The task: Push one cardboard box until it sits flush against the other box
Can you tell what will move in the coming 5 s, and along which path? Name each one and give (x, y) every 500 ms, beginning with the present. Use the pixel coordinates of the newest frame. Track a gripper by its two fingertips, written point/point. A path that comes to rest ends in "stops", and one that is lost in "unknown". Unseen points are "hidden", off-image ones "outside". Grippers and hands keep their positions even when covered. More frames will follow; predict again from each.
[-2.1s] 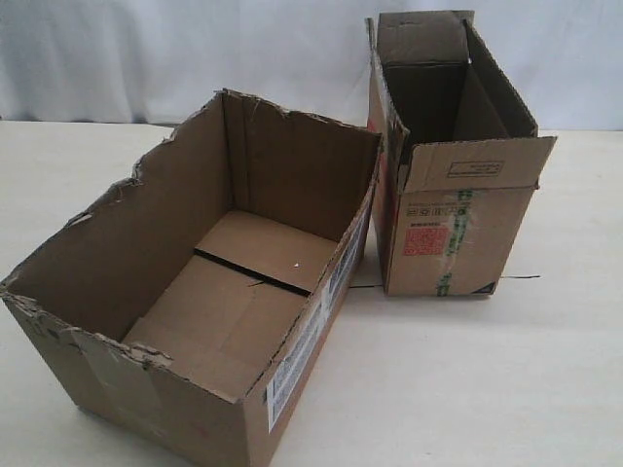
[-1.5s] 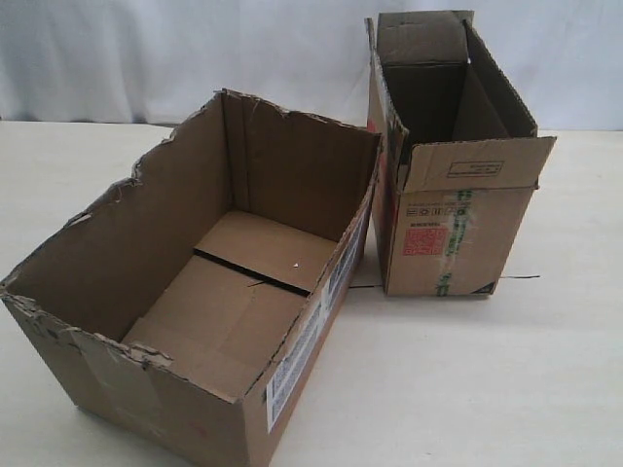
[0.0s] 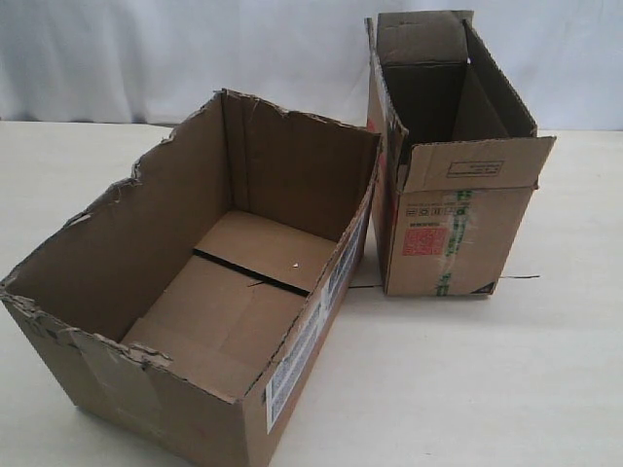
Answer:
wide torn cardboard box: (206, 282) (206, 282) (206, 282) (206, 282) (207, 282) (220, 274) (245, 245) (254, 211) (249, 192) (251, 176) (262, 167)
robot's left gripper: outside outside outside (37, 355)/(37, 355) outside (269, 435)/(269, 435) (299, 338)/(299, 338) (316, 297)/(316, 297) (278, 288)/(278, 288) (277, 254)/(277, 254) (298, 233)/(298, 233)

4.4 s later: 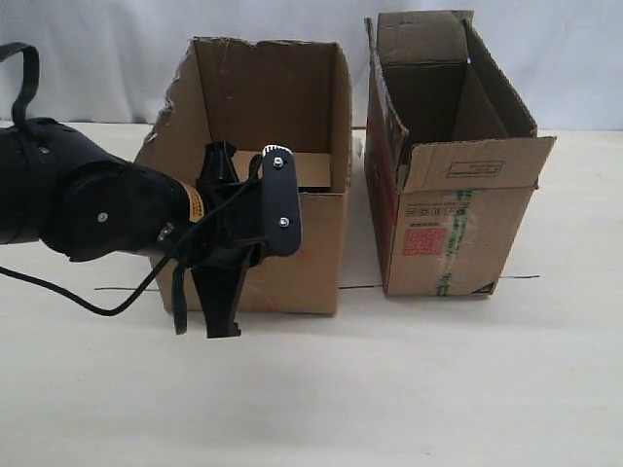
wide torn cardboard box: (249, 178) (260, 168) (273, 162) (273, 162) (274, 162) (274, 162) (274, 162) (274, 162) (274, 162) (275, 162) (283, 162)
robot's left gripper: (274, 254)/(274, 254) (292, 243)/(292, 243) (299, 237)/(299, 237) (279, 144)/(279, 144) outside (17, 97)/(17, 97) (56, 126)/(56, 126) (84, 154)/(84, 154) (138, 105)/(138, 105) (164, 139)/(164, 139) (190, 135)/(190, 135)

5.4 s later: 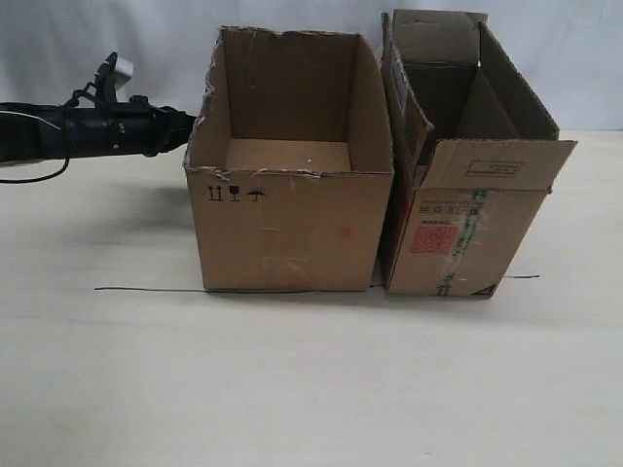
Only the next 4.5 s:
robot's left gripper: (214, 128)/(214, 128) (212, 128)/(212, 128) (156, 110)/(156, 110) (79, 115)/(79, 115) (33, 139)/(33, 139) outside outside outside outside outside

